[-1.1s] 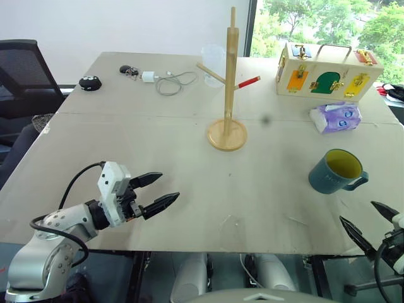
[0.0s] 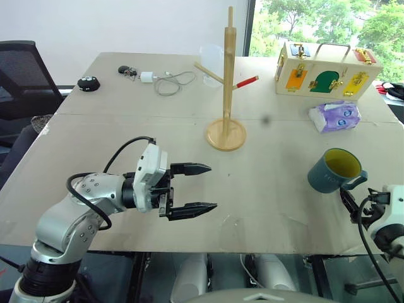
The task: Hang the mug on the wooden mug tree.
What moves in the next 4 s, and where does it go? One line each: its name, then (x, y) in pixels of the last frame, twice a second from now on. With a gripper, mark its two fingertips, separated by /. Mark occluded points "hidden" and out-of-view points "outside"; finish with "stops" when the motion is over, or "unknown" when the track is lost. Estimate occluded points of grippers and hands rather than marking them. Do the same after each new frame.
teal mug with yellow interior: (336, 172) (332, 165) (332, 165) (310, 147) (284, 125) (259, 106) (245, 101) (241, 104) (246, 111)
left gripper: (211, 169)/(217, 205) (211, 168)/(217, 203) (207, 166)/(214, 201) (196, 159)/(205, 193) (183, 152)/(194, 184) (169, 146)/(183, 176) (154, 144)/(170, 172) (148, 151)/(164, 177) (151, 149)/(169, 173)
right gripper: (341, 187)/(368, 188) (343, 180)/(359, 184) (340, 178)/(347, 177) (318, 155)/(322, 152) (293, 126)/(295, 122) (271, 102)/(271, 97) (257, 95)/(258, 91) (254, 95)/(255, 89) (261, 97)/(264, 83)

